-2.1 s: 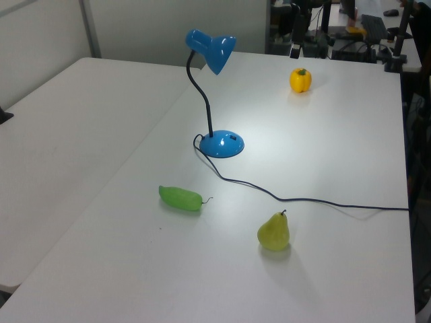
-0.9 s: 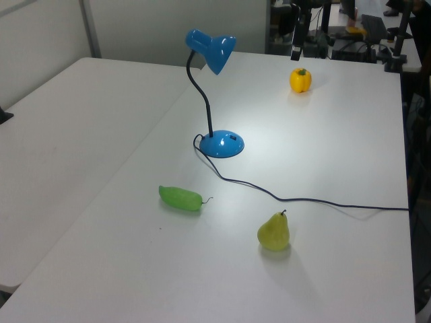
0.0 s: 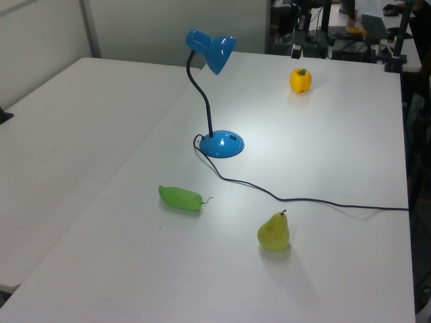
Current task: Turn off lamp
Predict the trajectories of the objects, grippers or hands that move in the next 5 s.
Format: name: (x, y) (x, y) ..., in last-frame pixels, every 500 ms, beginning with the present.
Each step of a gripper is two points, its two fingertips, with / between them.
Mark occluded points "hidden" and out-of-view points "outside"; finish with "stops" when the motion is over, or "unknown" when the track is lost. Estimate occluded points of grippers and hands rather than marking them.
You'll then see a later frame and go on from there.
gripper: (295, 58)/(295, 58) (295, 61)/(295, 61) (299, 79)/(299, 79) (295, 98)/(295, 98) (282, 113)/(282, 113) (265, 116)/(265, 116) (252, 115)/(252, 116) (242, 119)/(242, 119) (237, 127)/(236, 127) (235, 131)/(235, 131) (234, 132)/(234, 132)

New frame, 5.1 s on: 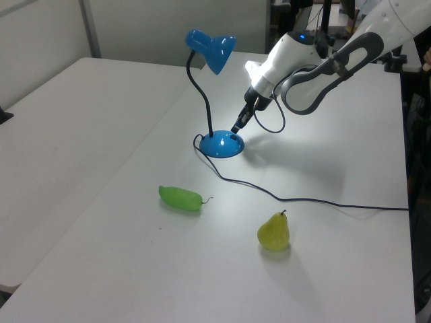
gripper: (234, 132)/(234, 132) (234, 135)/(233, 135) (234, 136)/(234, 136) (234, 136)/(234, 136) (253, 140)/(253, 140) (286, 119)/(286, 120) (310, 85)/(307, 94) (317, 55)/(310, 65) (310, 44)/(298, 53) (300, 44)/(296, 55) (300, 44)/(297, 55)

